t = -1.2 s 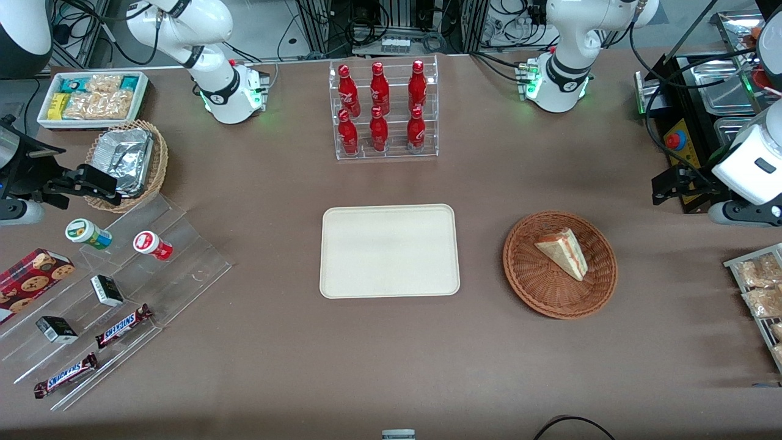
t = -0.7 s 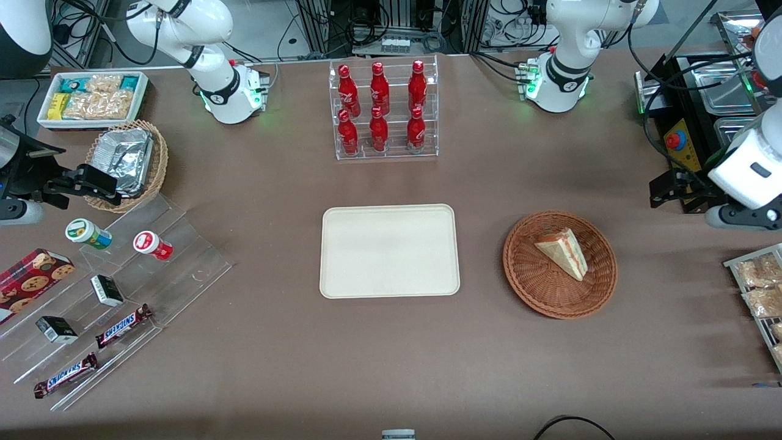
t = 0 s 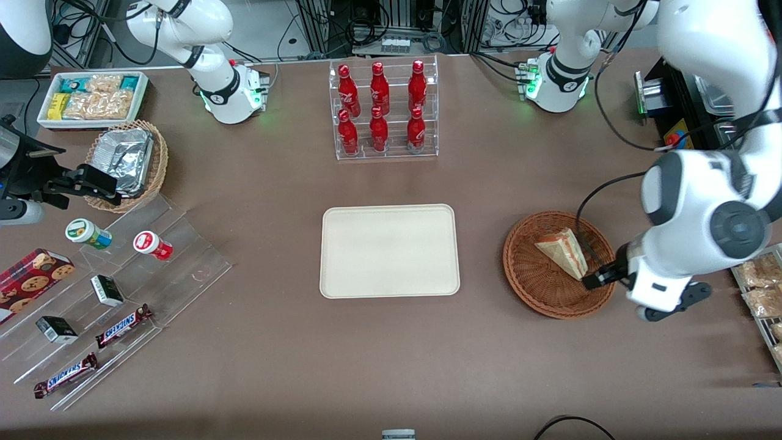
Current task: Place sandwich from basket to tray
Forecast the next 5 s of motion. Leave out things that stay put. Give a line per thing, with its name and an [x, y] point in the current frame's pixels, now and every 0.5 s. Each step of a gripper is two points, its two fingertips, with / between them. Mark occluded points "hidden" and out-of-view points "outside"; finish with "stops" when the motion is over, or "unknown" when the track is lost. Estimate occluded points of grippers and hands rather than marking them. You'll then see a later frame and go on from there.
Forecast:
triangular sandwich: [563, 253] [563, 253] [563, 253] [563, 253] [563, 253] [572, 252] [566, 246] [523, 247] [467, 254] [414, 260] [411, 260]
gripper: [590, 280]/[626, 264] [560, 284]/[585, 262] [558, 264]/[581, 242] [556, 258]/[578, 235] [557, 254]/[573, 235] [565, 247]/[571, 240] [578, 232]/[584, 229] [500, 220]/[506, 219] [440, 242]/[446, 242] [414, 246]/[419, 246] [410, 248]/[415, 248]

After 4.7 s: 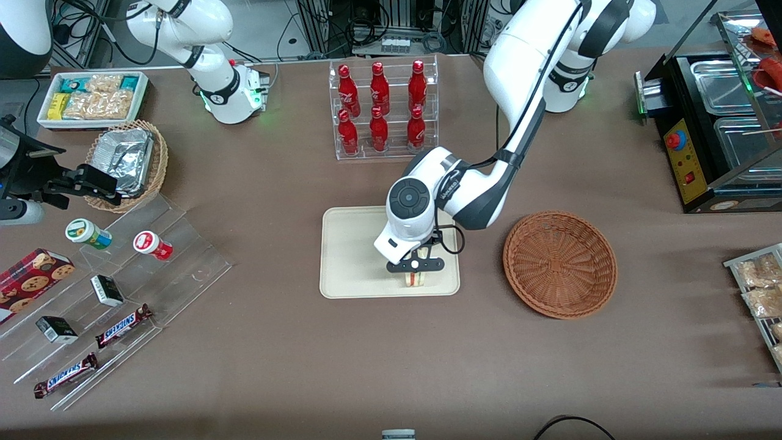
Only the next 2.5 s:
gripper: [413, 247]/[418, 247] [408, 247]/[413, 246] [400, 249]/[416, 248] [420, 244]/[459, 237] [510, 218]/[556, 206] [612, 187]/[665, 179]

